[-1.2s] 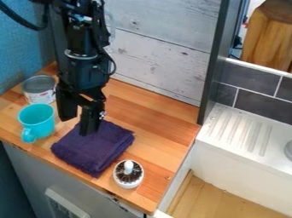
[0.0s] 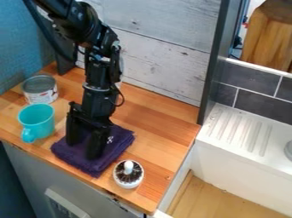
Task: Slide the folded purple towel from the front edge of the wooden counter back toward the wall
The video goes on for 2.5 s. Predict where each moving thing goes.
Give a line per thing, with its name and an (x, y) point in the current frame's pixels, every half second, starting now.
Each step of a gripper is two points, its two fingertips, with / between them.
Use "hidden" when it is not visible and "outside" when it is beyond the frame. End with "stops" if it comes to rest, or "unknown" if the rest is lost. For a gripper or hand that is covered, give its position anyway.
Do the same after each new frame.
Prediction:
folded purple towel: (93, 145) (102, 132) (111, 120) (115, 115) stops
black robot gripper: (73, 144)/(92, 158) (84, 130)/(104, 142) (95, 116)/(115, 126) (92, 104)/(112, 113) (78, 92)/(100, 102) (68, 118)/(91, 133)

